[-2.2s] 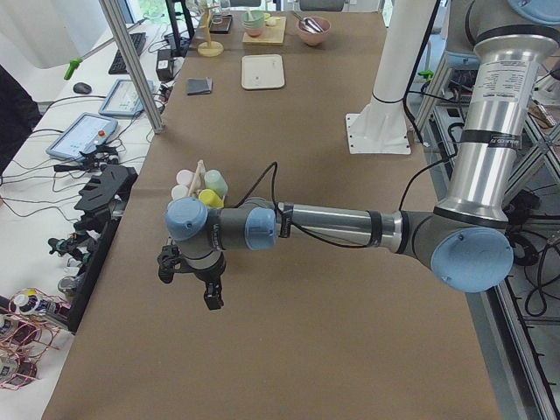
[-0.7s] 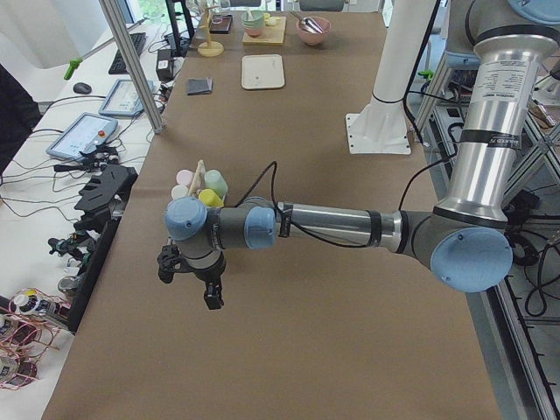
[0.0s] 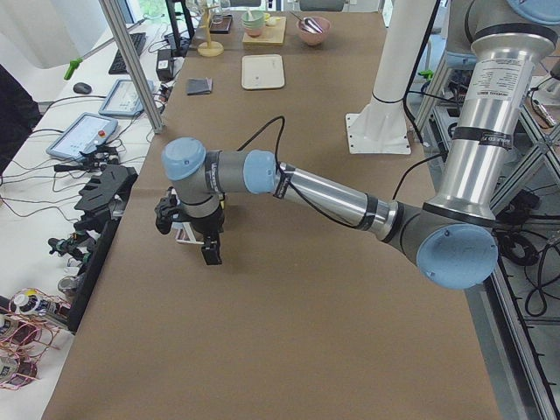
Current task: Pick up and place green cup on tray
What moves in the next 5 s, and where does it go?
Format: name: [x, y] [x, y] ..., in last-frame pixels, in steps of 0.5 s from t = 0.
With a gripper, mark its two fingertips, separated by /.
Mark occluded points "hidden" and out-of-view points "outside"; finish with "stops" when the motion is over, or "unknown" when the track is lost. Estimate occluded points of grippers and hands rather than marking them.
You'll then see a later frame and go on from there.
robot's left gripper: [218, 264]/[220, 235] [217, 216]/[225, 191] [227, 183]/[241, 164] [236, 169]/[259, 162] [235, 179]/[261, 185] [239, 174]/[261, 189] [248, 162]/[262, 184] [255, 165]/[263, 187] [261, 174]/[266, 194] [263, 176]/[267, 195] [255, 171]/[258, 190]
robot's right gripper: [268, 12]/[268, 6] [255, 30]/[256, 25] [251, 50]/[251, 45] [253, 58]/[252, 53] [255, 61]/[255, 57] [257, 61]/[256, 58] [258, 61]/[257, 59] [258, 61]/[258, 59] [258, 60]/[258, 60] [257, 60]/[257, 60] [248, 61]/[248, 60]

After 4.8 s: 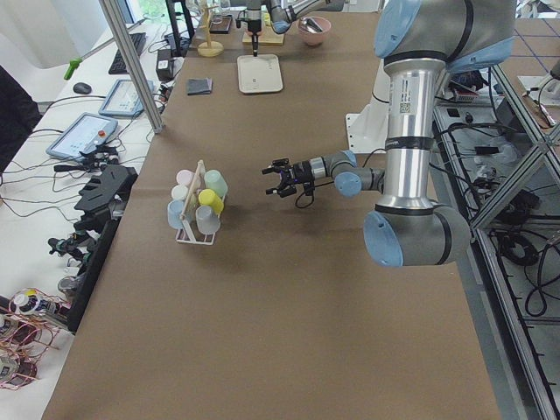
green cup: [215, 183] [215, 183] [215, 183] [215, 183] [215, 183] [215, 183] [215, 183] [214, 182] [213, 181] [211, 176] [212, 171]
cream tray: [260, 73] [250, 90] [240, 106] [244, 114] [260, 115] [274, 124] [280, 130] stops
robot's left gripper: [260, 173]/[264, 191] [243, 168]/[247, 186] [227, 167]/[232, 185] [217, 172]/[223, 190] [213, 174]/[220, 192] [211, 172]/[217, 190] [209, 175]/[216, 192] [208, 176]/[214, 193] [207, 177]/[211, 189] [205, 170]/[209, 183] [206, 166]/[210, 179]
robot's right gripper: [252, 60]/[252, 60] [243, 66]/[243, 66] [238, 87]/[239, 87] [250, 96]/[250, 96] [268, 102]/[268, 101] [275, 109]/[275, 108] [275, 111]/[275, 110] [274, 111]/[274, 109] [266, 104]/[267, 99] [252, 81]/[254, 74] [246, 47]/[247, 39]

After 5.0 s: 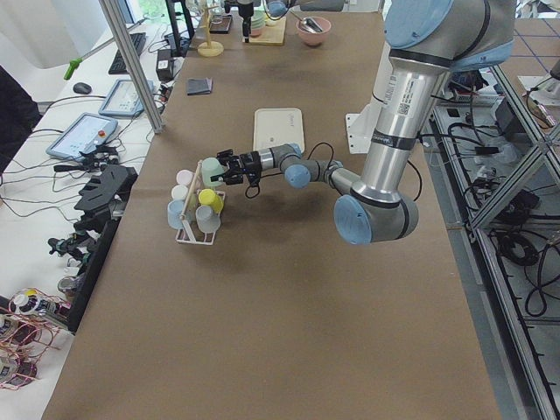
green cup: [212, 171] [214, 164] [216, 152] [218, 134] [228, 114] [239, 106] [250, 101] [256, 107] [261, 114] [267, 120] [267, 121]
robot's left gripper: [206, 166]/[210, 179] [209, 158]/[213, 172] [210, 145]/[213, 160] [210, 127]/[214, 145] [219, 107]/[229, 118] [233, 105]/[246, 108] [243, 105]/[257, 102] [255, 109]/[268, 104] [264, 117]/[276, 112] [264, 120]/[277, 114] [264, 122]/[276, 116]
robot's right gripper: [245, 49]/[247, 41] [259, 23]/[261, 15] [273, 10]/[277, 3] stops

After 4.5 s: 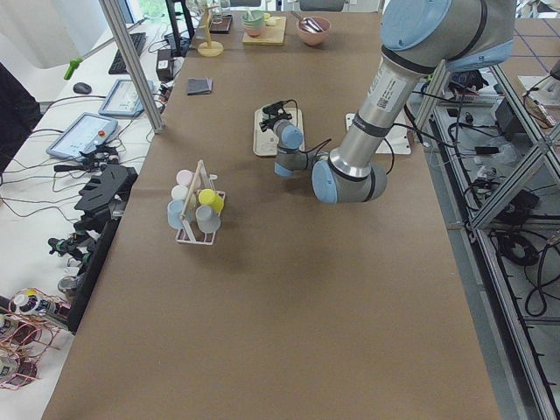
robot's left gripper: [264, 120]/[277, 114] [264, 122]/[276, 116] [263, 124]/[275, 118] [262, 124]/[274, 118] [262, 122]/[274, 116] [261, 121]/[273, 115] [259, 121]/[274, 115] [259, 122]/[275, 115] [258, 121]/[275, 113] [253, 104]/[271, 96] [218, 88]/[237, 81]

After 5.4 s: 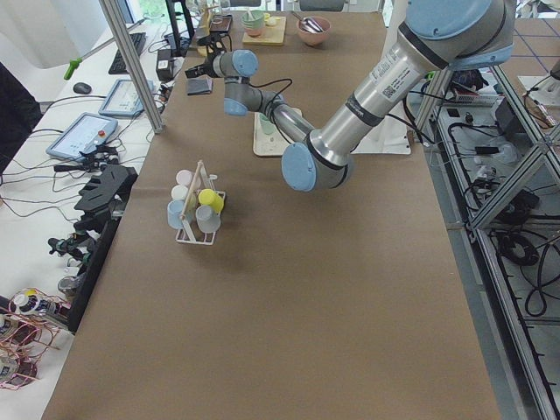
robot's left gripper: [184, 70]/[202, 63] [177, 65]/[195, 59] [164, 142]/[180, 125] [175, 220]/[181, 194] [183, 275]/[188, 246] [197, 304]/[201, 271] [223, 319]/[224, 285] [231, 322]/[232, 289] [238, 321]/[238, 288] stops

